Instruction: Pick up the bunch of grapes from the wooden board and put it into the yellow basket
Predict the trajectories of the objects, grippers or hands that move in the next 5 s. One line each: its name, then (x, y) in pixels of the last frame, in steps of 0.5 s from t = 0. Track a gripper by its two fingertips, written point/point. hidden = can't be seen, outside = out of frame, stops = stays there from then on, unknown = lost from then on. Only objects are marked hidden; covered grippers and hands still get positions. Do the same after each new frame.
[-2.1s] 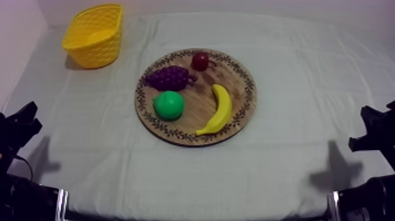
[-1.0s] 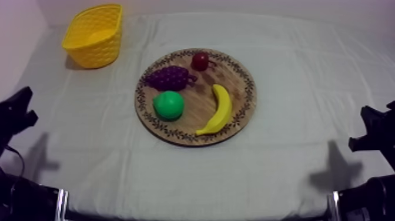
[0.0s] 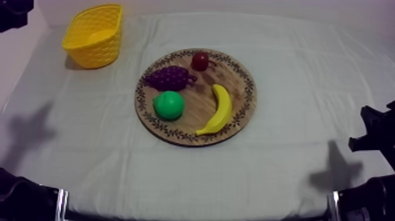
robot's left gripper: (30, 7)/(30, 7) outside outside outside (152, 3)/(152, 3) (150, 20)/(150, 20) (152, 35)/(152, 35) (152, 41)/(155, 49) (144, 39)/(158, 70) (152, 52)/(165, 83) (160, 64)/(172, 92)

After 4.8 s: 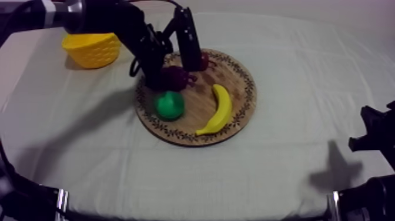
purple bunch of grapes: (170, 78) (170, 78) (170, 78) (170, 77) (164, 68) (165, 54) (152, 36) (107, 21) (73, 8) (82, 8) (85, 17)
robot's left gripper: (158, 59)/(171, 88) (162, 69)/(173, 95) (162, 70)/(173, 94) (163, 73)/(172, 92) (158, 66)/(168, 85) (153, 55)/(165, 77) (159, 28)/(175, 55) outside/(123, 15) (64, 13)/(85, 19) (77, 10)/(98, 13) (78, 24)/(97, 23)

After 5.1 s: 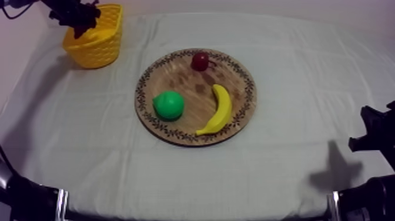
purple bunch of grapes: (85, 20) (94, 27) (98, 32) (102, 38) stops
robot's left gripper: (80, 27)/(99, 26) (90, 36)/(108, 36) (91, 38)/(110, 38) (87, 36)/(113, 35) (81, 28)/(105, 28) (50, 32)/(73, 32) (26, 64)/(41, 64) (25, 87)/(26, 87) (32, 108)/(32, 108) stops

